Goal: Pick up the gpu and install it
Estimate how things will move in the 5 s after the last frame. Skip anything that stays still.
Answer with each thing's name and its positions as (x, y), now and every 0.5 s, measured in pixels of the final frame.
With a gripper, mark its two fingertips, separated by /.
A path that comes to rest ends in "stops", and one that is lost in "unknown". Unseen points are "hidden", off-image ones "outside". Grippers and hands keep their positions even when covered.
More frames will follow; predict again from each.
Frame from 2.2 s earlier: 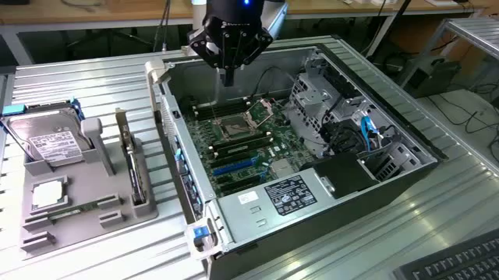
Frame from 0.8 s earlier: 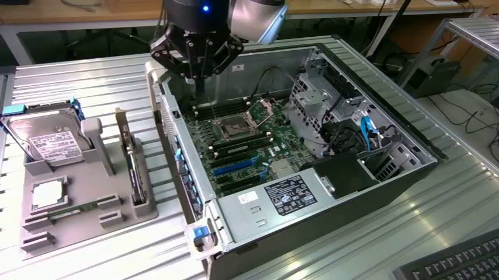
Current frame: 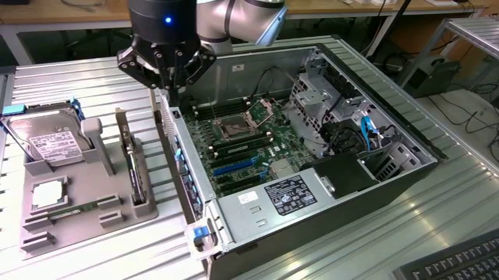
gripper: (174, 104)/(174, 104) (159, 111)/(158, 111) (142, 119)/(141, 119) (130, 124)/(130, 124) (130, 124)/(129, 125) (130, 124)/(129, 125) (130, 124)/(129, 125) (134, 127)/(122, 129) (133, 134)/(119, 137) (134, 139)/(120, 142) (138, 145)/(119, 148)

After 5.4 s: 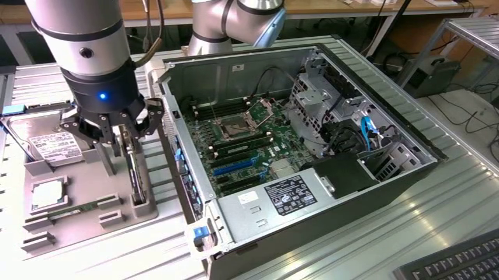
gripper: (138, 149)/(120, 153) (139, 154)/(121, 157) (140, 157)/(122, 160) (141, 160)/(123, 163) (141, 163)/(125, 166) (142, 164)/(125, 167) (142, 164)/(125, 168) (141, 165)/(125, 168) stops

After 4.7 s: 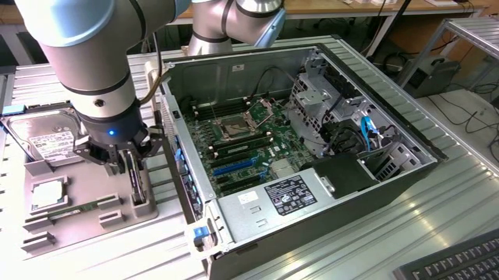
graphics card: (133, 165) (132, 165) (132, 166) (132, 166) (132, 164) (130, 160) (129, 156) (127, 150) (125, 140) (124, 131) (126, 121)
gripper: (141, 168)/(125, 171) (139, 169)/(128, 171) (138, 169)/(128, 171) (138, 168)/(128, 171) (138, 168)/(128, 171) (136, 163)/(126, 166) (134, 157)/(124, 160) (132, 149)/(121, 152) (130, 139)/(119, 141) (129, 129)/(118, 132) (130, 120)/(118, 122)

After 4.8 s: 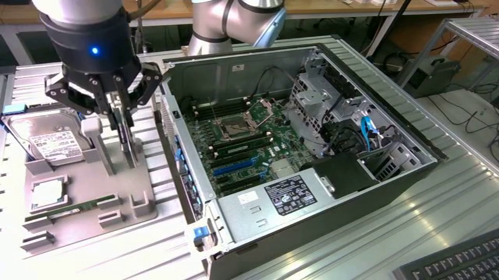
graphics card: (124, 126) (130, 114) (136, 102) (145, 91) (164, 87) (183, 83) (202, 79) (220, 77) (237, 80) (251, 82) (260, 84)
gripper: (129, 123)/(118, 126) (132, 112)/(120, 114) (139, 99)/(126, 101) (148, 84)/(135, 86) (165, 72)/(152, 74) (186, 66)/(174, 68) (205, 63)/(193, 65) (222, 64)/(211, 66) (237, 68)/(227, 69) (253, 72)/(243, 73) (264, 75)/(256, 77)

